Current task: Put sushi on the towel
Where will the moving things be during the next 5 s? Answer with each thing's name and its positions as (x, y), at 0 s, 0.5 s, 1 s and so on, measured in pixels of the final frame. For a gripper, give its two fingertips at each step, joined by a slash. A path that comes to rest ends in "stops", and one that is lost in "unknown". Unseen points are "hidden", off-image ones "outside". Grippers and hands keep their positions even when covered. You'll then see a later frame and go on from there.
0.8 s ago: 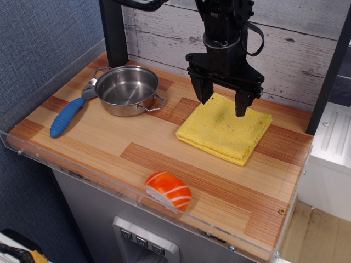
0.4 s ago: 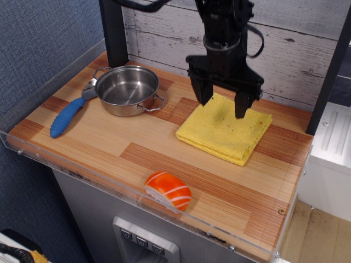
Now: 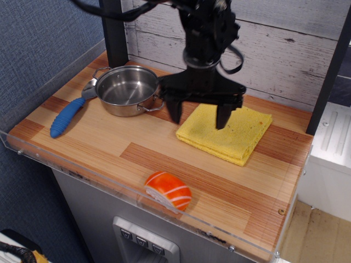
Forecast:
orange salmon sushi: (168, 191) (168, 191) (168, 191) (170, 189) (172, 188) (172, 185) (171, 180) (172, 165) (184, 128) (210, 108) (223, 107)
black robot gripper: (177, 123)/(220, 129) (163, 154)/(204, 143) (156, 176)/(194, 154) (159, 186)/(195, 162) (163, 196)/(196, 170) (164, 198)/(194, 171) (163, 193)/(190, 169) (164, 179)/(188, 156) (177, 142)/(199, 120) (203, 121)/(224, 102) (217, 118)/(237, 100)

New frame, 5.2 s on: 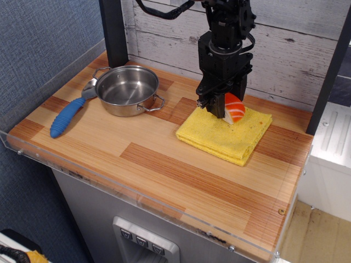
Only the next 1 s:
black robot gripper: (220, 118)/(240, 100) (214, 117)/(242, 99) (202, 102)/(239, 90)

